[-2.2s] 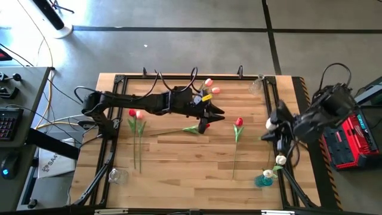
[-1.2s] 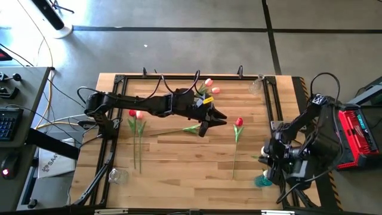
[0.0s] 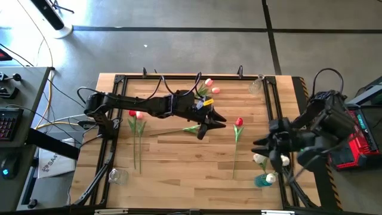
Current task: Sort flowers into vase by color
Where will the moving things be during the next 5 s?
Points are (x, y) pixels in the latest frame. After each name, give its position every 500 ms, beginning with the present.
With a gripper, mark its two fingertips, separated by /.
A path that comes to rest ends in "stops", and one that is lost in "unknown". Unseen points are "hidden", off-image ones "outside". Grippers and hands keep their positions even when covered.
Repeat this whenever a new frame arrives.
red tulip: (184, 130) (184, 130) (184, 130) (184, 130) (184, 130) (186, 125) (187, 121) (188, 112) (189, 94) (196, 93) (204, 91)
robot's left gripper: (226, 121)/(226, 125) (225, 122)/(225, 126) (223, 122)/(223, 126) (202, 119)/(202, 124) (190, 124)/(190, 128) (189, 127)/(189, 131) (190, 126)/(190, 126) (192, 107)/(192, 107) (192, 91)/(192, 91) (197, 86)/(197, 86) (211, 87)/(211, 87)
robot's right gripper: (252, 149)/(254, 143) (255, 164)/(257, 158) (253, 154)/(255, 150) (235, 126)/(238, 123) (221, 116)/(226, 114) (221, 117)/(226, 114) (223, 110)/(227, 108) (223, 99)/(228, 97) (224, 107)/(229, 105) (216, 100)/(219, 98) (214, 87)/(218, 82)

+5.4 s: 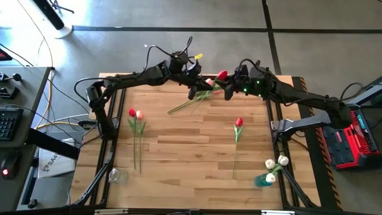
red tulip: (209, 90) (229, 81) (249, 73) (269, 59) (273, 55) (273, 56) (266, 68) (260, 76) stops
robot's left gripper: (212, 89)/(212, 89) (212, 88)/(212, 88) (203, 86)/(204, 88) (204, 86)/(204, 89) (204, 86)/(204, 88) (204, 86)/(204, 88) (203, 87)/(204, 89) (202, 87)/(203, 90) (201, 90)/(201, 92) (204, 98)/(204, 100) (203, 104)/(203, 107)
robot's right gripper: (216, 81)/(219, 77) (217, 79)/(217, 79) (247, 63)/(247, 63) (275, 47)/(275, 47) (280, 45)/(280, 45) (279, 46)/(279, 46) (272, 48)/(284, 46) (260, 54)/(269, 53) (240, 83)/(248, 81) (232, 105)/(241, 103) (233, 123)/(241, 121)

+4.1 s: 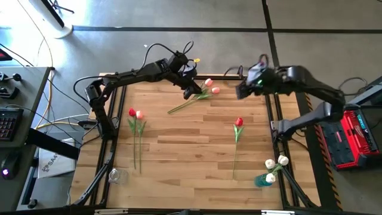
red tulip: (236, 143) (236, 143) (236, 143) (237, 143) (237, 142) (235, 134) (232, 126) (241, 112) (257, 91) (276, 79) (282, 71)
robot's left gripper: (201, 91)/(202, 93) (204, 100)/(205, 102) (202, 103)/(202, 106) (199, 104)/(199, 107) (198, 104)/(198, 107) (194, 103)/(194, 106) (193, 103)/(194, 106) (195, 100)/(195, 104) (195, 98)/(196, 101) (194, 96)/(195, 99) (195, 89)/(196, 92)
robot's right gripper: (237, 89)/(246, 87) (232, 108)/(241, 106) (230, 126)/(239, 124) (232, 132)/(240, 131) (236, 131)/(242, 131) (235, 131)/(236, 131) (229, 116)/(229, 116) (240, 99)/(240, 99) (257, 82)/(257, 82) (276, 68)/(276, 68) (290, 61)/(290, 61)

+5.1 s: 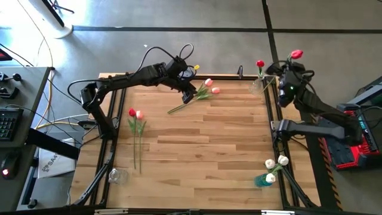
red tulip: (282, 69) (280, 60) (277, 54) (273, 58) (268, 68) stops
robot's left gripper: (195, 89)/(196, 92) (195, 89)/(196, 92) (195, 88)/(196, 91) (193, 90)/(194, 92) (186, 92)/(188, 94) (169, 105)/(171, 107) (146, 117)/(149, 118) (130, 121)/(133, 122) (131, 123)/(134, 124) (132, 126)/(135, 127) (133, 125)/(134, 125)
robot's right gripper: (288, 59)/(288, 59) (288, 41)/(288, 41) (283, 43)/(283, 43) (276, 45)/(282, 46) (275, 44)/(284, 45) (271, 43)/(279, 42) (260, 51)/(267, 50) (265, 47)/(271, 45) stops

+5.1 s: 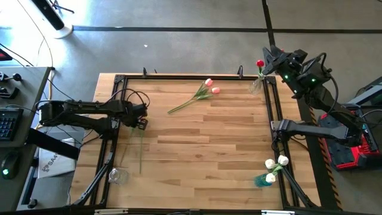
red tulip: (131, 133) (158, 111) (182, 91) (205, 93) (211, 97) (234, 85) (258, 73) (272, 62) (273, 55) stops
robot's left gripper: (134, 124)/(134, 124) (152, 109)/(152, 109) (184, 89)/(184, 89) (208, 91)/(208, 91) (213, 97)/(213, 97) (209, 95)/(209, 96) (203, 99)/(204, 102) (203, 96)/(204, 99) (202, 98)/(203, 100) (201, 96)/(202, 98) (201, 94)/(202, 96)
robot's right gripper: (264, 48)/(271, 46) (248, 60)/(254, 58) (226, 79)/(228, 75) (212, 89)/(214, 82) (211, 87)/(213, 83) (218, 80)/(218, 80) (255, 58)/(255, 58) (278, 47)/(278, 47) (278, 40)/(278, 40) (278, 41)/(278, 41) (276, 44)/(278, 44)

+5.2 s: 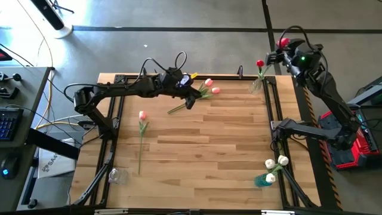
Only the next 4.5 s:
red tulip: (274, 57) (269, 77) (268, 77) (268, 77) (268, 77) (268, 77) (268, 77) (268, 77) (268, 77) hidden
pink tulip: (195, 96) (195, 96) (195, 96) (195, 96) (195, 96) (195, 97) (195, 97) (195, 97) (192, 98) (190, 116)
pink tulip: (198, 99) (198, 99) (198, 99) (198, 99) (198, 99) (198, 99) (198, 100) (198, 100) (195, 100) (192, 118)
robot's left gripper: (200, 93)/(202, 95) (196, 96)/(198, 98) (185, 99)/(187, 101) (193, 97)/(194, 99) (189, 95)/(190, 96) (184, 102)/(185, 103) (187, 100)/(188, 101) (184, 106)/(185, 107) (181, 110)/(181, 110) (177, 120)/(177, 120)
robot's right gripper: (276, 44)/(282, 43) (273, 43)/(284, 43) (246, 49)/(253, 46) (234, 61)/(241, 56) (234, 63)/(242, 57) (235, 63)/(242, 56) (235, 63)/(242, 57) (234, 64)/(241, 58) (232, 69)/(238, 63) (229, 79)/(233, 75)

